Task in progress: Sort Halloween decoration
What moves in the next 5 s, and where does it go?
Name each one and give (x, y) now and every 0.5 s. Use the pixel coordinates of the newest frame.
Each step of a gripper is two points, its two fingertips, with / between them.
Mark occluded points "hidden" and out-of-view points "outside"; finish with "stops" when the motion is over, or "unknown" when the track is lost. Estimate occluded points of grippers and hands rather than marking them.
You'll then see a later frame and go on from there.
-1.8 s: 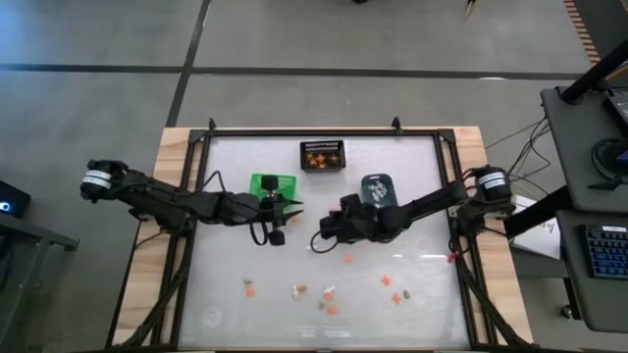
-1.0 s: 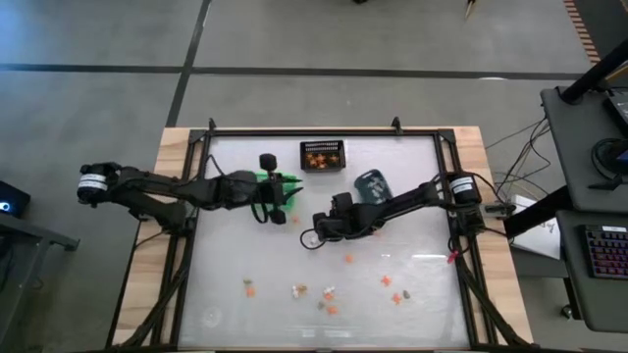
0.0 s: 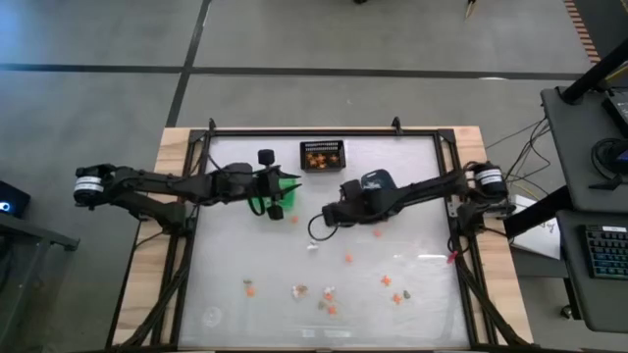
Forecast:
robot's left gripper: (301, 178)/(302, 183) (298, 176)/(299, 181) (299, 177)/(300, 182) (298, 179)/(298, 184) (292, 176)/(293, 181) (289, 175)/(290, 180) (290, 176)/(291, 181) (291, 175)/(292, 181) (290, 176)/(291, 182) (289, 203)/(288, 208) (288, 205)/(287, 210)
robot's right gripper: (344, 205)/(344, 205) (356, 192)/(356, 192) (361, 182)/(361, 182) (352, 186)/(352, 186) (341, 213)/(341, 212) (338, 197)/(338, 196) (334, 216)/(333, 206) (332, 212)/(332, 203) (333, 215)/(332, 202) (334, 218)/(333, 205) (334, 216)/(333, 209)

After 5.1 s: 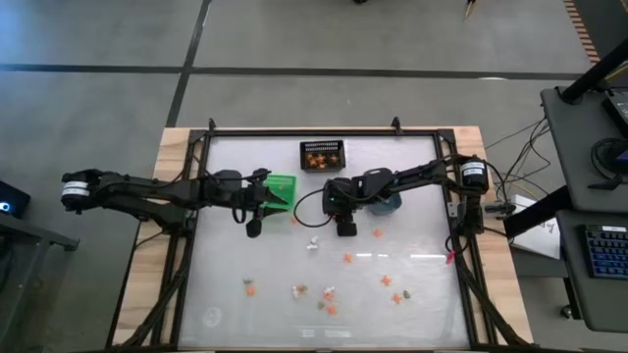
robot's left gripper: (288, 205)/(287, 210) (288, 205)/(287, 210) (288, 205)/(287, 210) (288, 204)/(287, 209) (288, 204)/(288, 209) (288, 204)/(288, 209) (289, 203)/(289, 208) (287, 217)/(287, 222) (261, 258)/(262, 262) (252, 280)/(253, 285) (251, 282)/(251, 287)
robot's right gripper: (334, 216)/(333, 209) (331, 215)/(331, 211) (330, 213)/(330, 212) (329, 212)/(329, 212) (325, 203)/(325, 203) (320, 181)/(320, 181) (327, 148)/(327, 148) (329, 157)/(332, 153) (328, 203)/(329, 196) (346, 260)/(344, 252) (348, 270)/(345, 262)

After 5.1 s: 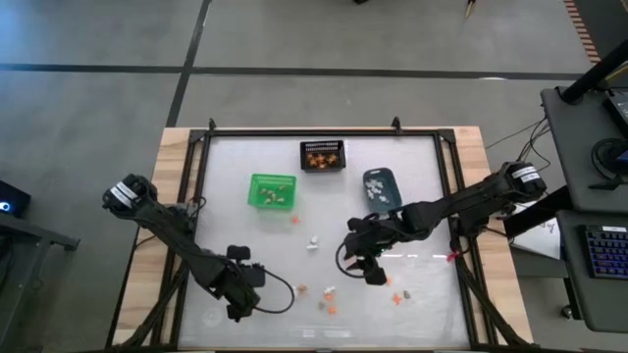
robot's left gripper: (250, 281)/(250, 287) (249, 278)/(249, 286) (247, 273)/(247, 284) (249, 276)/(249, 285) (249, 279)/(249, 285) (249, 281)/(249, 282) (264, 256)/(264, 257) (269, 196)/(270, 197) (270, 186)/(271, 187) (270, 183)/(273, 189) (290, 191)/(291, 197)
robot's right gripper: (347, 269)/(345, 260) (335, 265)/(332, 255) (328, 269)/(326, 259) (327, 269)/(325, 259) (327, 269)/(324, 260) (327, 269)/(324, 260) (327, 269)/(324, 260) (327, 268)/(324, 260) (324, 264)/(322, 255) stops

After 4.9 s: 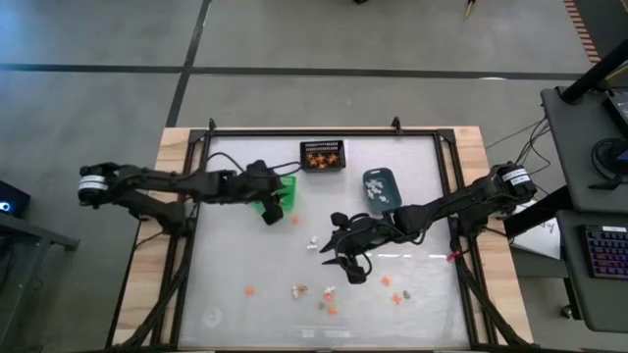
orange decoration: hidden hidden (347, 258) (347, 258) (347, 258) (347, 258) (347, 258) (347, 258) (347, 257) (346, 257) (341, 243)
robot's left gripper: (285, 188)/(287, 194) (298, 208)/(298, 214) stops
robot's right gripper: (323, 263)/(321, 254) (329, 267)/(327, 258) (346, 263)/(346, 254) (356, 259)/(356, 251) (351, 258)/(352, 250) (347, 260)/(348, 252) (347, 265)/(349, 251) (346, 263)/(348, 252) (347, 260)/(347, 255) (346, 260)/(346, 256) (341, 249)/(342, 245)

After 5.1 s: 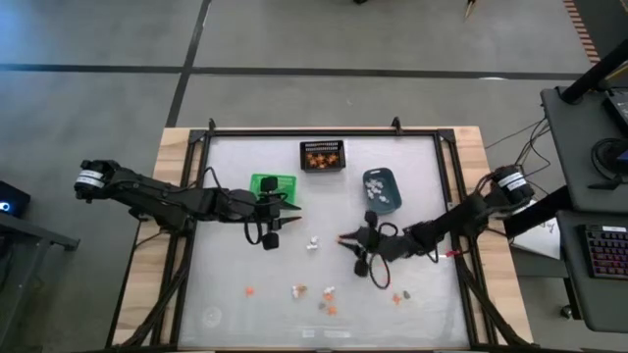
orange decoration: (339, 238) (332, 177) (320, 159) stops
robot's left gripper: (301, 210)/(301, 217) (292, 204)/(292, 211) (290, 204)/(290, 210) (289, 205)/(289, 211) (286, 216)/(286, 222) (289, 222)/(289, 229) (292, 221)/(292, 227) (293, 221)/(293, 227) (292, 226)/(292, 232) (291, 240)/(290, 247) (292, 241)/(291, 248)
robot's right gripper: (338, 241)/(339, 237) (326, 172)/(328, 169) (325, 153)/(327, 151) (320, 155)/(327, 150) (323, 185)/(326, 180) (338, 252)/(337, 244) (346, 269)/(345, 261) (344, 282)/(342, 273) (336, 292)/(335, 283) (334, 294)/(333, 285) (332, 289)/(331, 285)

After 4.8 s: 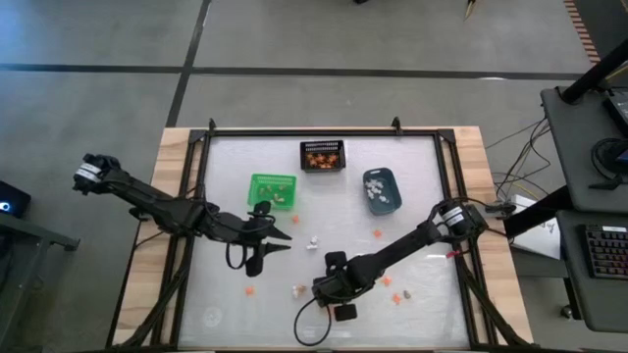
robot's left gripper: (291, 240)/(290, 247) (292, 243)/(292, 249) (299, 250)/(298, 256) (308, 250)/(307, 257) (311, 243)/(310, 250) (311, 236)/(311, 242) (310, 237)/(310, 249) (312, 242)/(311, 252) (310, 240)/(311, 250) (309, 243)/(310, 251) (309, 247)/(309, 249)
robot's right gripper: (333, 292)/(331, 285) (332, 287)/(332, 286) (341, 272)/(341, 272) (354, 234)/(354, 234) (380, 189)/(380, 188) (381, 184)/(386, 179) (364, 188)/(369, 183) (359, 202)/(364, 197) stops

